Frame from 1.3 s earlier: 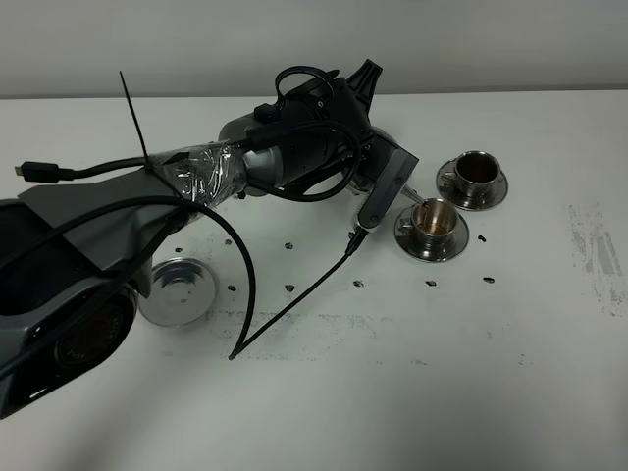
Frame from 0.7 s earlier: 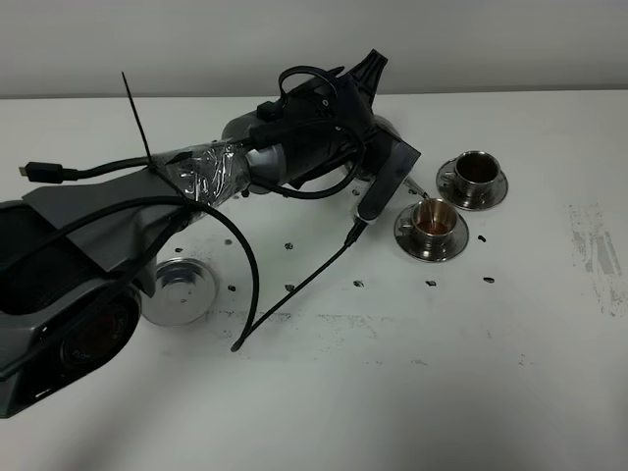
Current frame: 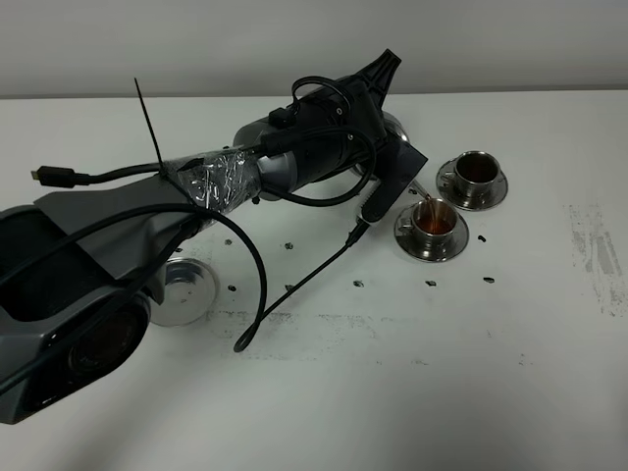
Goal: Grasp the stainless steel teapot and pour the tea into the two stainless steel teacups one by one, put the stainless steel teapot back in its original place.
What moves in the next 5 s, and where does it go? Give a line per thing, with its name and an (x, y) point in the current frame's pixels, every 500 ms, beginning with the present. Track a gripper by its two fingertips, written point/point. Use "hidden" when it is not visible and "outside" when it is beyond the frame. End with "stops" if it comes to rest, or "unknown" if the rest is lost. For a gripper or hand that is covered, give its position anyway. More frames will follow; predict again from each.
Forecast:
stainless steel teapot: (378, 148) (380, 146) (382, 144) (384, 141) (387, 143) (382, 155) (369, 164) (357, 161) (345, 155) (355, 177) (328, 163)
black robot gripper: (352, 121)/(360, 114) (355, 117)/(364, 111) (359, 114)/(367, 108) (362, 111)/(371, 105) (365, 112)/(374, 106) (355, 129)/(363, 123) (337, 155)/(341, 147) (323, 174)/(320, 165) (314, 183)/(305, 174) (325, 205)/(317, 196) (295, 191)/(287, 182)

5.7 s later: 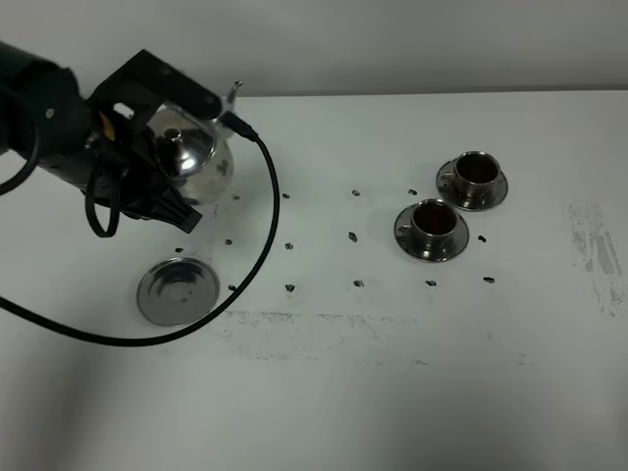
stainless steel teapot: (190, 155) (183, 205) (176, 254) (174, 266) stops
black robot gripper: (162, 194)/(151, 185) (156, 246)/(145, 238) (151, 297)/(138, 290) (151, 307)/(139, 300) (152, 309)/(139, 302) (158, 312)/(136, 299) (149, 291)/(126, 266) (126, 251)/(111, 210) (49, 203)/(63, 139) outside outside

